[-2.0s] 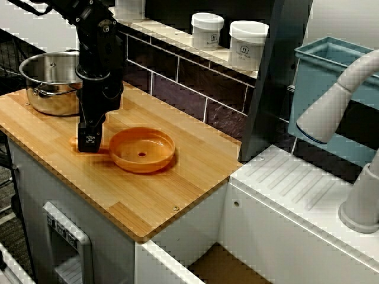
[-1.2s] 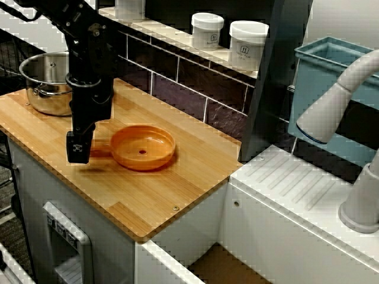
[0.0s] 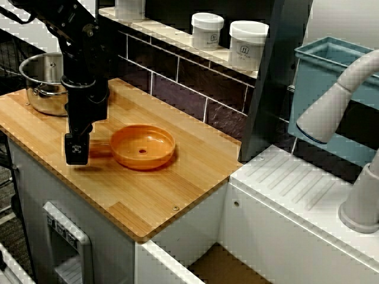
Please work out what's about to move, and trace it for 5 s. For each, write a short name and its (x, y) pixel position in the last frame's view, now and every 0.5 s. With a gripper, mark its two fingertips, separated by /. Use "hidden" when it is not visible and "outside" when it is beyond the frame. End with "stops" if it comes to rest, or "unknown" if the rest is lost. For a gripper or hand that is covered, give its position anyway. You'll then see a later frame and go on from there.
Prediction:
orange frying pan: (134, 147) (134, 147) (131, 148) (126, 130) (124, 104) (101, 83) (73, 62) (65, 59) (62, 59) (62, 61) (62, 64)
black robot gripper: (76, 163)/(83, 145) (80, 162)/(84, 148) (78, 161)/(81, 153) (72, 143)/(74, 135) (67, 117)/(70, 109) (43, 94)/(46, 87) (15, 70)/(18, 64) (6, 64)/(10, 59) (2, 60)/(7, 56) stops

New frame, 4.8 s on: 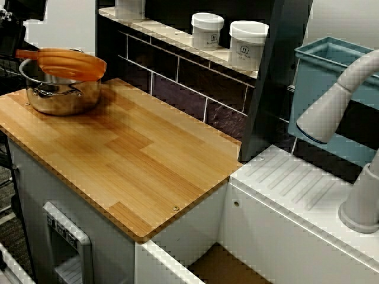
orange frying pan: (63, 63) (60, 66) (58, 68) (58, 68) (60, 67) (91, 50) (122, 55) (126, 56) (117, 49) (111, 39) (109, 29)
black robot gripper: (4, 58)/(8, 54) (2, 57)/(6, 54) (1, 57)/(5, 54) (1, 58)/(5, 54) (2, 60)/(7, 56) (33, 46)/(37, 40) (62, 59)/(62, 51) (67, 70)/(62, 63) (59, 75)/(53, 68) (53, 64)/(48, 57) (48, 45)/(47, 38)

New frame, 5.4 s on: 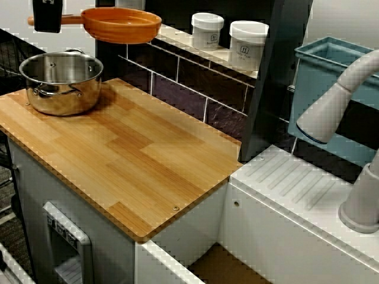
orange frying pan: (111, 25) (112, 11) (118, 5) (125, 22) (127, 54) (126, 95) (130, 143) (133, 146) (132, 147) stops
black robot gripper: (47, 31)/(49, 25) (47, 15)/(48, 10) (52, 10)/(53, 5) (62, 28)/(63, 22) (67, 60)/(68, 53) (68, 101)/(69, 94) (77, 150)/(77, 142) (83, 157)/(80, 148) (88, 144)/(80, 133) (93, 132)/(79, 117) (102, 128)/(84, 111)

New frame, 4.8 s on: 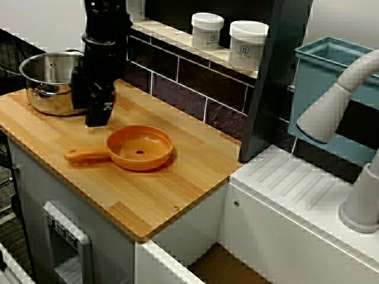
orange frying pan: (131, 149) (131, 149) (131, 149) (128, 150) (119, 145) (105, 131) (98, 107) (99, 81) (101, 57) (101, 38) (101, 24)
black robot gripper: (97, 125)/(79, 108) (109, 133)/(91, 116) (122, 141)/(103, 123) (123, 143)/(110, 131) (113, 137)/(107, 129) (100, 121)/(96, 113) (94, 99)/(89, 92) (95, 75)/(91, 68) (97, 51)/(93, 44) (98, 33)/(94, 27) (97, 20)/(94, 14)

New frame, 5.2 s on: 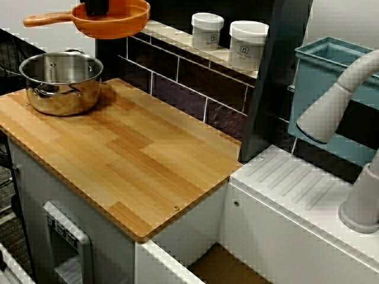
orange frying pan: (101, 18) (106, 44) (111, 70) (115, 92) (118, 110) (123, 125) (130, 139) (134, 150) stops
black robot gripper: (97, 14)/(94, 8) (102, 38)/(99, 32) (107, 63)/(104, 56) (116, 82)/(115, 75) (127, 98)/(130, 91) (133, 114)/(137, 107) (136, 128)/(143, 118) (137, 140)/(147, 125) (121, 137)/(134, 120) (107, 146)/(121, 127) (108, 161)/(120, 139)

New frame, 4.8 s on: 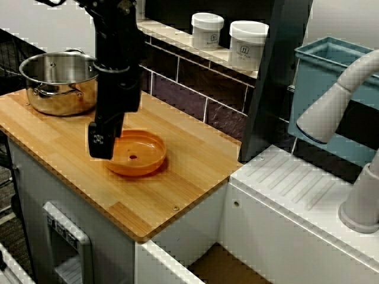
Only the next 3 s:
orange frying pan: (131, 150) (131, 150) (131, 150) (131, 150) (128, 147) (120, 136) (111, 104)
black robot gripper: (101, 157)/(114, 136) (120, 168)/(129, 145) (140, 180)/(147, 156) (139, 185)/(145, 162) (130, 180)/(132, 164) (122, 163)/(124, 150) (113, 126)/(115, 114)

